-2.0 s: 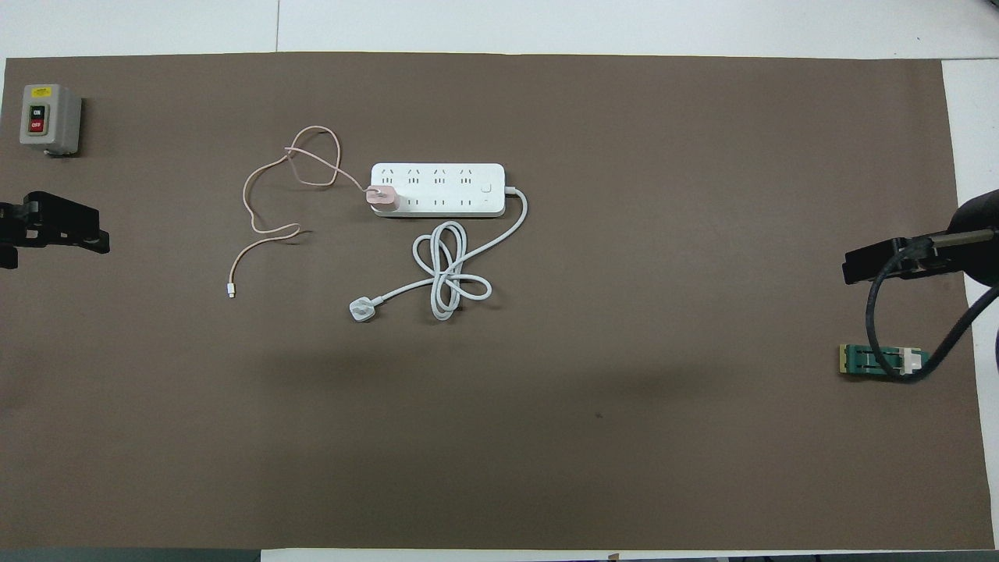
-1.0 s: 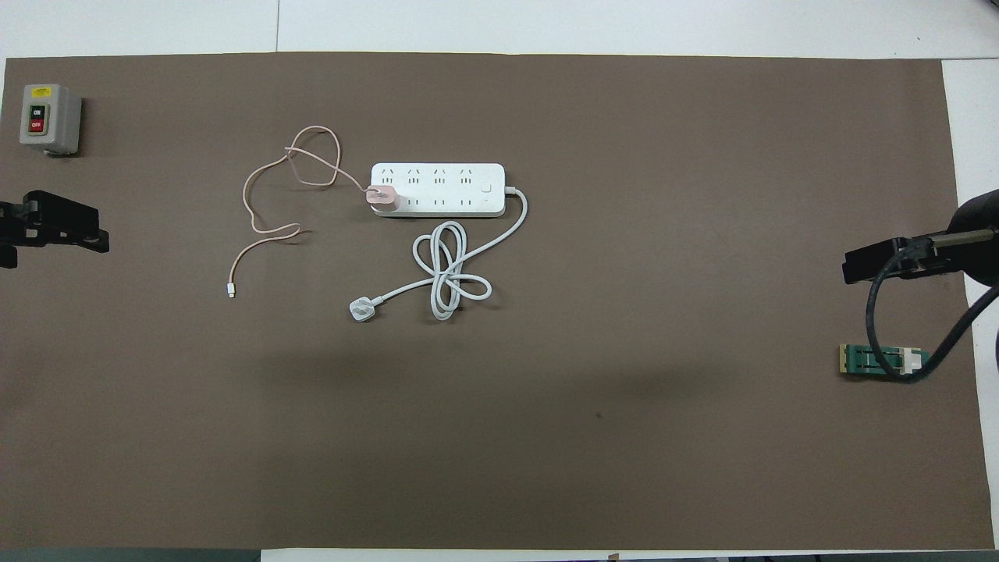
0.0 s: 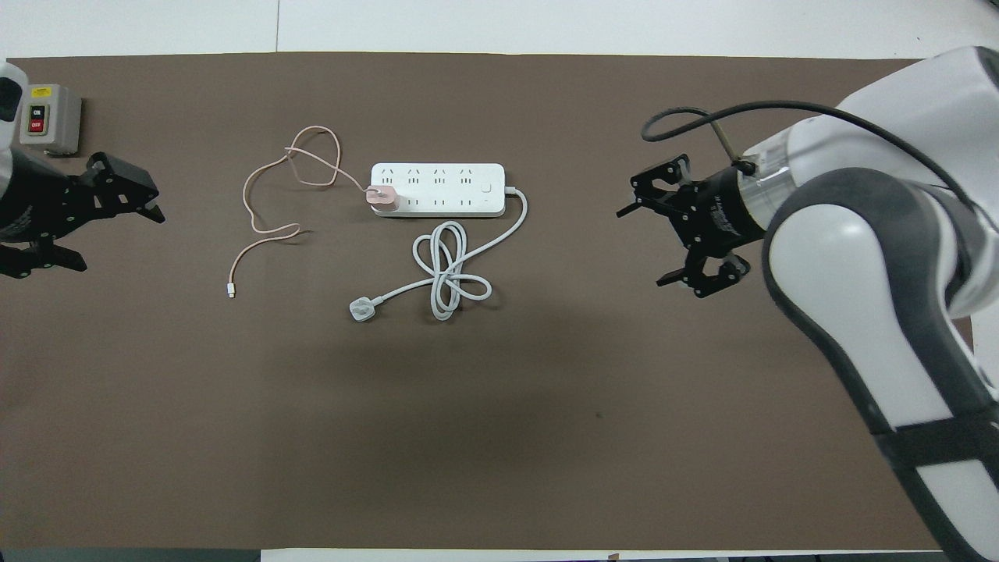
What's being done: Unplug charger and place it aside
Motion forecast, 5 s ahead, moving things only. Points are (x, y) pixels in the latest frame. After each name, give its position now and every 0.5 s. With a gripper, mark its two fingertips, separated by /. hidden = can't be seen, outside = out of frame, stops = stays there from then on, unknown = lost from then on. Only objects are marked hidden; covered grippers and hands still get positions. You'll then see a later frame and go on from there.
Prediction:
pink charger with cable: (381, 197) (381, 197) (381, 197) (381, 197) (381, 197) (381, 197) (381, 197) (381, 197) (375, 192) (272, 164) (155, 171)
robot's left gripper: (152, 215)/(78, 260) (236, 163)/(194, 224) (312, 138)/(300, 200) (358, 150)/(351, 207) (382, 173)/(374, 227) (383, 178)/(379, 230) (383, 192)/(382, 209) (383, 192)/(382, 208) (376, 186)/(375, 202) (283, 155)/(280, 174) (159, 165)/(150, 183)
robot's right gripper: (661, 277)/(623, 215) (551, 230)/(545, 167) (504, 217)/(501, 163) (487, 210)/(483, 159) (477, 216)/(470, 165) (481, 215)/(471, 164) (486, 214)/(476, 165) (486, 214)/(476, 165) (486, 214)/(476, 165) (486, 214)/(476, 165) (518, 185)/(507, 127)

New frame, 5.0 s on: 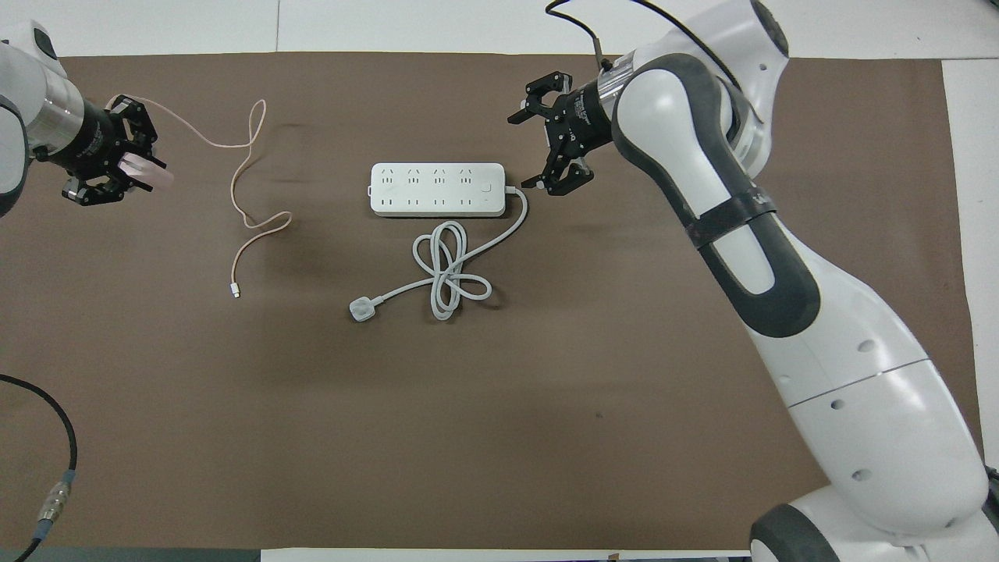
pink charger with cable: (147, 172) (115, 188) (111, 196) (195, 211) stops
robot's left gripper: (156, 166)/(146, 184) (127, 183)/(112, 197) (118, 193)/(102, 207) (146, 187)/(101, 218) (138, 183)/(74, 211) (113, 190)/(38, 215) (64, 218)/outside (54, 237)/outside (72, 241)/outside (98, 248)/(2, 259) (93, 256)/outside
robot's right gripper: (525, 183)/(513, 125) (627, 187)/(586, 129) (792, 171)/(718, 165) (897, 208)/(818, 219) (937, 241)/(853, 252) (937, 245)/(851, 258) (927, 249)/(841, 258) (913, 251)/(830, 258) stops

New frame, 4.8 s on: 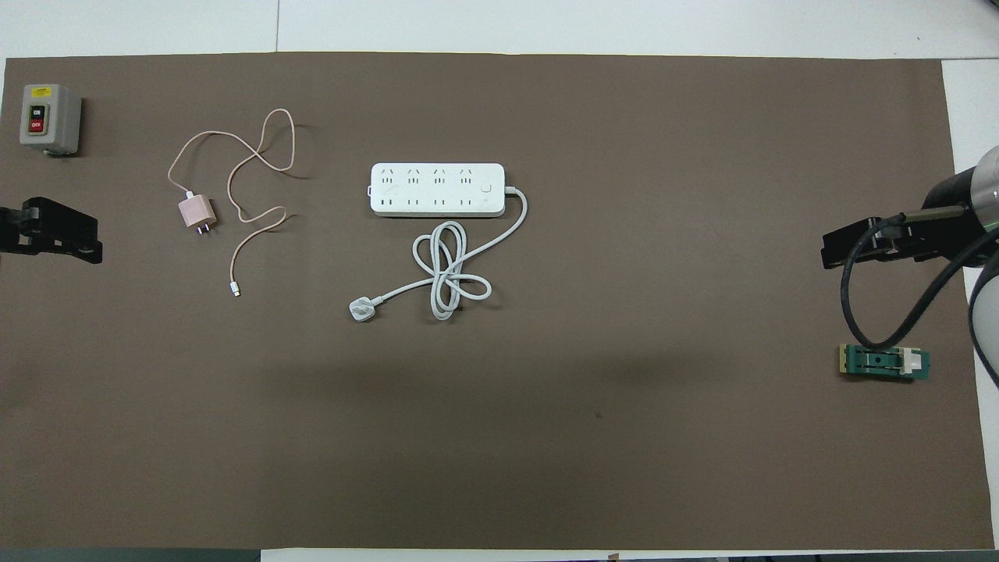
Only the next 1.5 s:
robot's left gripper: (91, 252)/outside (98, 258)/(2, 269) (113, 258)/(18, 266) (108, 252)/(13, 261)

